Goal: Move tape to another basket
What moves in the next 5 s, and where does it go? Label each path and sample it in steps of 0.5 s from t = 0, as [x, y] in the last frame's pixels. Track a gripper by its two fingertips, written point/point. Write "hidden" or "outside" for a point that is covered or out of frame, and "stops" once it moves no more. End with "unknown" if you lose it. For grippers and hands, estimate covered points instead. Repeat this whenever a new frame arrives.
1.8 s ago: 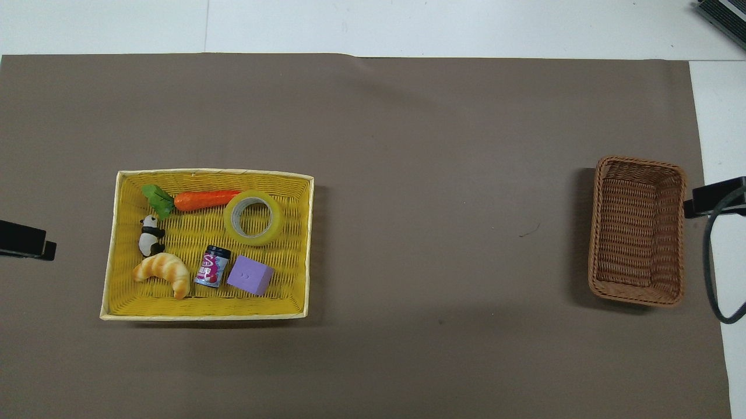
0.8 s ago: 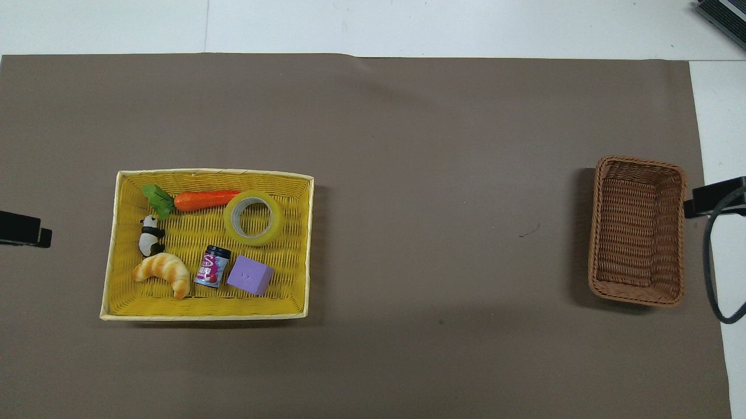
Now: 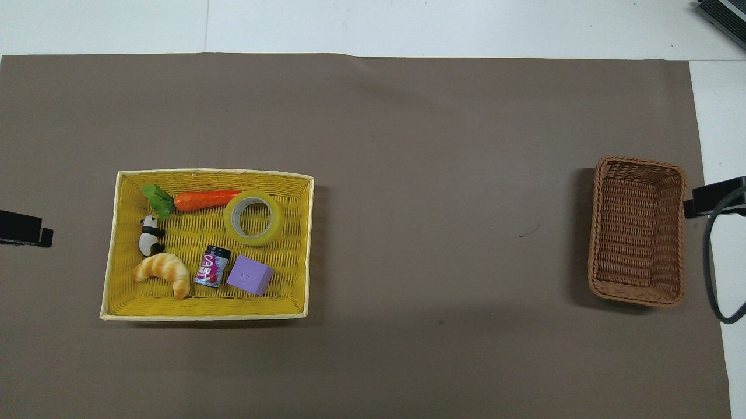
robot's left gripper: [43, 238]/outside [43, 238]/outside [44, 235]/outside [92, 220]/[24, 219] [158, 209]/[100, 205] [201, 201]/[149, 198] [253, 199]/[211, 201] [250, 209]/[218, 210] [242, 220]/[224, 221] [241, 226]/[226, 226] [231, 219]/[222, 219]
robot's right gripper: outside/[691, 210] outside/[691, 210] outside/[691, 210] outside/[691, 210] outside/[691, 210] outside/[692, 209] outside/[680, 201] [742, 208]/[674, 205] [741, 209]/[673, 206] [731, 209]/[665, 207] [695, 211]/[632, 211]

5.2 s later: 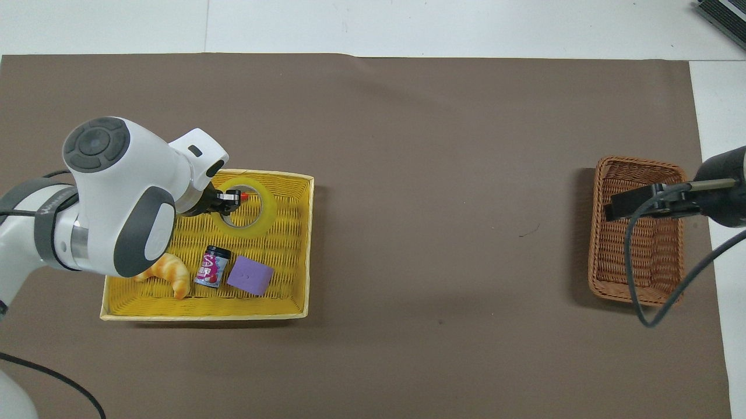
yellow tape roll: [244, 207] [244, 197] [295, 216] [349, 216] [385, 210] [394, 211] [402, 205] [405, 207] [521, 188] [625, 194] [642, 226]
robot's left gripper: [225, 208]/[215, 209] [224, 200]/[214, 202] [276, 219]/[265, 221] [330, 223]/[320, 226] [368, 215]/[358, 220] [375, 217]/[365, 221] [388, 200]/[356, 218] [348, 172]/[309, 204] [266, 169]/[221, 189] [156, 178]/[102, 180] [94, 192]/[29, 185]
robot's right gripper: [669, 210]/[609, 212] [554, 212]/[497, 214] [456, 198]/[412, 181] [415, 207]/[377, 187] [418, 218]/[381, 205] [412, 213]/[391, 206] [408, 206]/[408, 206] [411, 208]/[411, 208] [518, 193]/[518, 193] [627, 196]/[627, 196] [641, 228]/[641, 228]

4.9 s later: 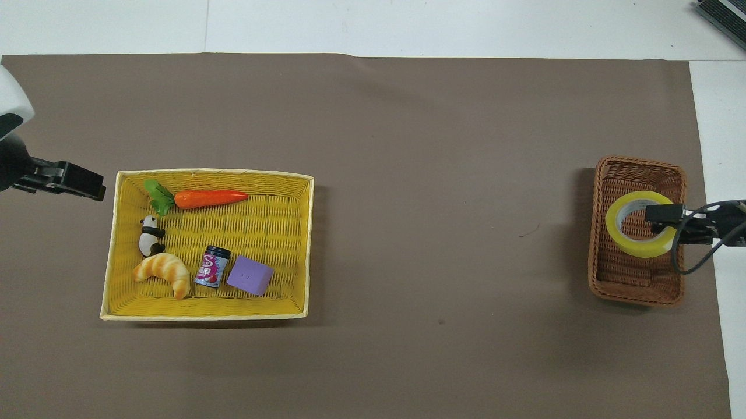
yellow tape roll: [642, 225] [641, 235] [639, 237] [640, 235] [648, 239] stops
robot's left gripper: [98, 192]/[34, 186] [82, 193]/[17, 188] stops
robot's right gripper: [640, 226]/[640, 226] [639, 237]/[639, 237] [648, 242]/[633, 234] [675, 227]/[652, 216] [712, 186]/[678, 182] [709, 166]/[658, 162] [672, 188]/[617, 172] [702, 204]/[639, 186] [710, 204]/[646, 191] [739, 200]/[667, 191] [727, 202]/[657, 193]

